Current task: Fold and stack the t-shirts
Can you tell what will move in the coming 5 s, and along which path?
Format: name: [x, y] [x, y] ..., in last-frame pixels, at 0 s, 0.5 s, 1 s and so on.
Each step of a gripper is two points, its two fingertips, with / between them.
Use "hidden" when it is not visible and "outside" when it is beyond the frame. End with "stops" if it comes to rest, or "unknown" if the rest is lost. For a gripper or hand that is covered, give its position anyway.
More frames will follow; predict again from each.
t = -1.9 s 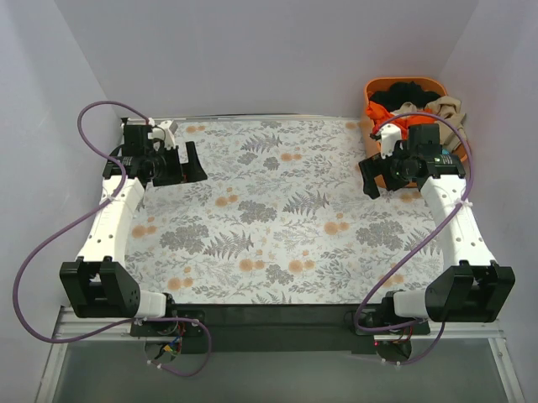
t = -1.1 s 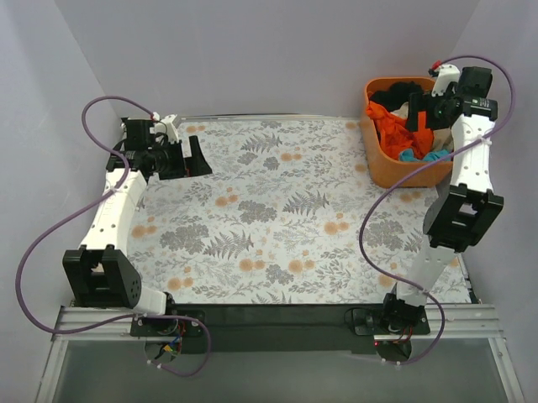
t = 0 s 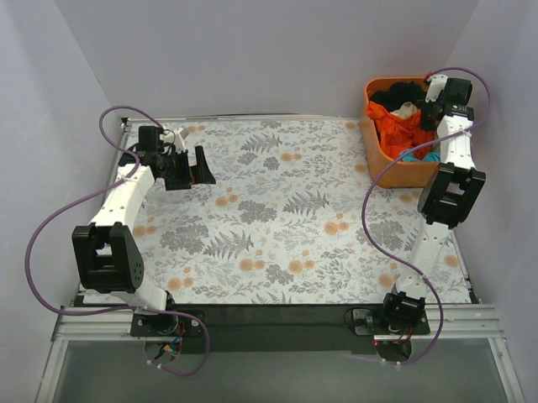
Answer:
orange t-shirt: [402, 130] [409, 116] [394, 102] [308, 173] [301, 203] [300, 208] [300, 208] [295, 209] [288, 209] stops
robot's left gripper: [191, 187]/[216, 181] [192, 177]/[216, 171] [165, 171]/[186, 158] [165, 167]/[187, 157] [206, 184]/[225, 186] [236, 181]/[253, 184] [251, 185]/[256, 186] [208, 156]/[210, 155] [273, 177]/[274, 179] [292, 172]/[305, 182] [232, 164]/[245, 164]
robot's right gripper: [423, 125]/[425, 125] [442, 71]/[444, 70] [427, 20]/[430, 17] [341, 67]/[342, 65] [357, 175]/[372, 169] [351, 171]/[363, 166] [343, 180]/[355, 175] [327, 134]/[328, 134] [309, 109]/[310, 108] [332, 152]/[338, 148] [304, 175]/[318, 160]

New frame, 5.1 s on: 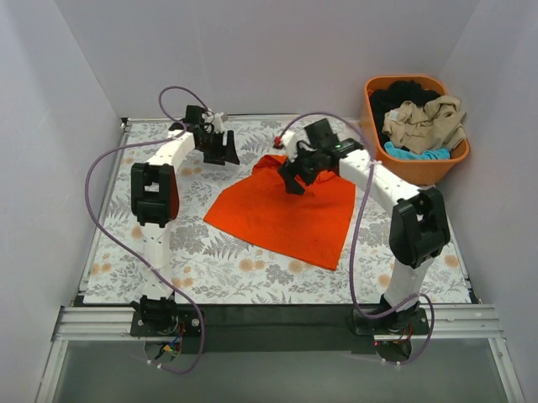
orange t-shirt: [289, 211] [292, 211] [306, 216] [314, 216] [306, 211] [285, 199] [274, 190] stops
robot's left gripper: [225, 164]/[239, 163] [197, 158]/[212, 153] [256, 166]/[268, 167] [262, 182]/[270, 182] [248, 184]/[250, 184] [184, 200]/[186, 200] [173, 191]/[186, 188] [190, 188]/[202, 187] [198, 201]/[210, 202] [194, 211]/[196, 211] [183, 204]/[190, 208]
robot's right gripper: [288, 190]/[298, 174] [280, 228]/[281, 224] [313, 239]/[314, 237] [324, 237]/[325, 236] [342, 230]/[343, 228] [336, 183]/[337, 181] [325, 190]/[330, 177] [317, 235]/[320, 226] [313, 241]/[317, 230] [320, 238]/[321, 236] [342, 234]/[343, 232]

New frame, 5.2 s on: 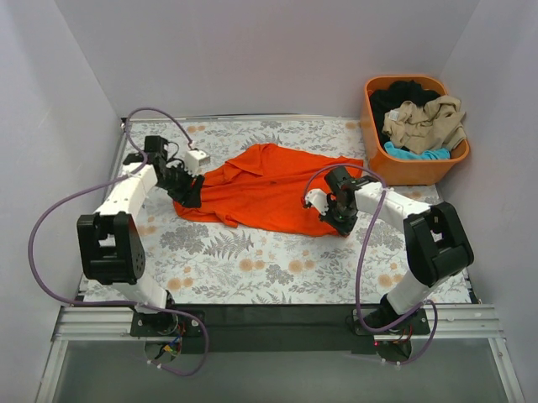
orange t-shirt: [274, 191] [273, 184] [272, 177] [271, 170] [235, 157] [245, 196] [240, 186] [240, 186] [240, 186] [241, 185] [245, 186]
robot's left gripper: [194, 199]/[202, 206] [214, 217]/[222, 223] [215, 213]/[217, 215] [188, 147]/[190, 148] [132, 105]/[136, 107] [174, 122]/[177, 122] [175, 140]/[198, 136] [175, 191]/[193, 197] [174, 240]/[189, 252] [171, 241]/[187, 253] [175, 246]/[179, 248]
robot's right gripper: [341, 235]/[342, 233] [339, 228]/[340, 226] [337, 224]/[338, 223] [339, 181]/[340, 179] [375, 125]/[378, 123] [337, 136]/[338, 134] [325, 143]/[340, 128] [311, 224]/[316, 213] [305, 244]/[308, 234] [301, 243]/[302, 239] [326, 235]/[326, 233]

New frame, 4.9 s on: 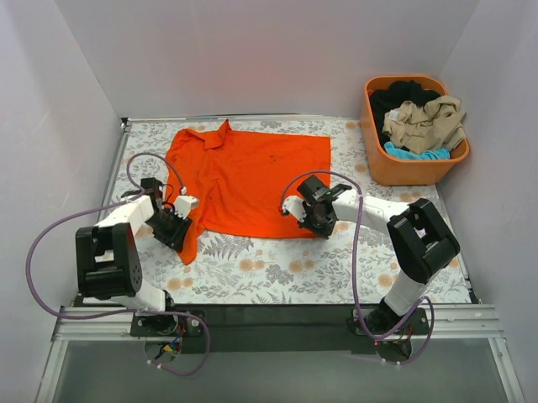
orange t-shirt: [245, 185] [248, 189] [252, 194] [252, 200] [250, 208] [249, 213] stops
robot's left gripper: [174, 246]/[182, 250] [157, 250]/[159, 251] [155, 229]/[167, 238] [177, 235]/[181, 237] [168, 228]/[178, 235] [215, 159]/[228, 163] [215, 159]/[230, 162] [213, 155]/[227, 158] [213, 169]/[228, 172] [217, 163]/[223, 165] [217, 163]/[222, 165]
robot's right gripper: [322, 236]/[322, 234] [335, 237]/[336, 235] [340, 251]/[341, 249] [337, 250]/[338, 249] [334, 257]/[337, 236] [316, 145]/[325, 134] [328, 158]/[339, 145] [331, 156]/[337, 149] [333, 158]/[335, 156] [331, 159]/[337, 153] [330, 154]/[337, 147]

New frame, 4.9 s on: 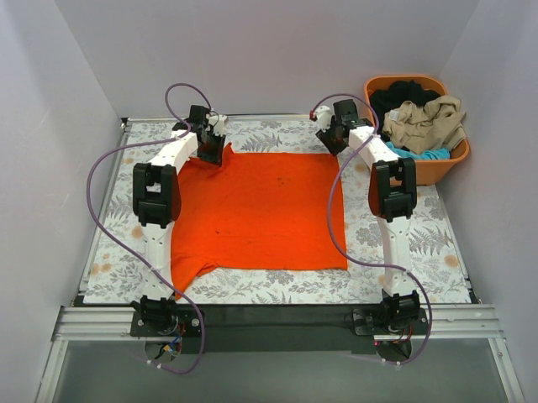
orange t-shirt: [249, 213] [249, 213] [249, 213] [249, 213] [252, 204] [251, 164] [246, 137] [253, 172] [259, 195] [261, 199] [261, 198]
robot's left gripper: [217, 163]/[222, 165] [217, 164]/[220, 165] [215, 159]/[229, 163] [218, 167]/[226, 169] [218, 163]/[220, 163] [166, 89]/[169, 90] [79, 78]/[85, 78] [65, 71]/[71, 71] [165, 133]/[168, 134] [189, 144]/[191, 144] [174, 147]/[187, 147]
robot's right gripper: [330, 152]/[338, 145] [332, 154]/[333, 153] [332, 154]/[333, 153] [332, 154]/[333, 153] [333, 152]/[334, 151] [352, 98]/[354, 97] [403, 85]/[406, 83] [409, 65]/[412, 63] [346, 118]/[348, 116] [340, 129]/[341, 127] [336, 146]/[354, 127]

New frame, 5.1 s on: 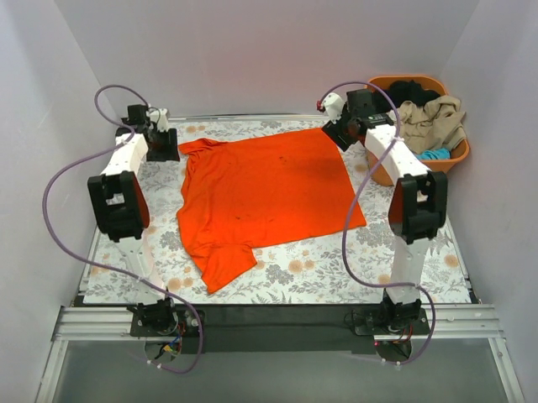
orange t-shirt: [261, 198] [261, 198] [249, 187] [245, 182] [245, 181] [248, 184] [256, 192] [254, 196] [252, 198] stops
robot's left gripper: [167, 161]/[180, 160] [181, 187]/[189, 186] [164, 168]/[166, 168] [152, 165]/[171, 166] [186, 225]/[191, 228] [180, 255]/[184, 258] [178, 243]/[181, 248] [181, 225]/[187, 229] [175, 214]/[186, 221] [185, 129]/[201, 130] [185, 133]/[201, 131]
robot's right gripper: [340, 143]/[352, 130] [339, 196]/[344, 191] [336, 204]/[339, 199] [325, 198]/[330, 193] [325, 204]/[329, 198] [327, 215]/[331, 209] [340, 232]/[344, 225] [329, 217]/[334, 210] [327, 209]/[334, 199] [325, 139]/[339, 126] [329, 140]/[345, 128]

